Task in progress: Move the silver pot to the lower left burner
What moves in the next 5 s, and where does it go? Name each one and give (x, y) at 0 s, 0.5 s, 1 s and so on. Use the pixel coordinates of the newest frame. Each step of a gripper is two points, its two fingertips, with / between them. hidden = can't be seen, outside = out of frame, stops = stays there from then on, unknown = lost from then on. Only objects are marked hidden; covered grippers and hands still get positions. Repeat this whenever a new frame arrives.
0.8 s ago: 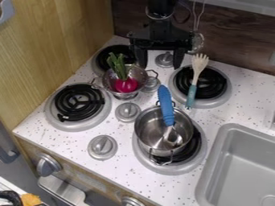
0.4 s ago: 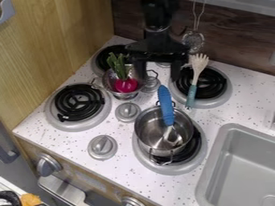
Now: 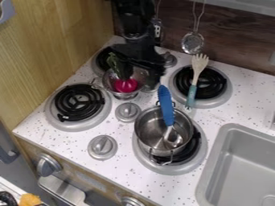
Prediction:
silver colander pot: (125, 81) (125, 81) (125, 81) (125, 81) (125, 81) (120, 80) (116, 85) (107, 85) (90, 87) (80, 95) (81, 97)
red toy beet: (123, 77) (123, 77) (123, 77) (123, 77) (123, 77) (115, 76) (110, 77) (101, 75) (84, 76) (74, 84) (77, 90)
black robot gripper: (124, 79)/(151, 88) (121, 78)/(140, 92) (122, 81)/(136, 100) (123, 84)/(134, 107) (126, 84)/(135, 104) (125, 92)/(131, 105) (127, 96)/(133, 107) (123, 95)/(129, 105) (109, 95)/(115, 105) (101, 101)/(106, 111) (98, 98)/(111, 117)

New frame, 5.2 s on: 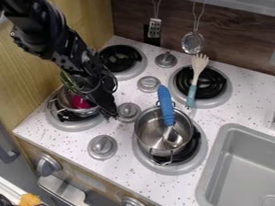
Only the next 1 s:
black robot gripper: (97, 97)/(113, 119) (96, 92)/(115, 111) (93, 77)/(120, 90)

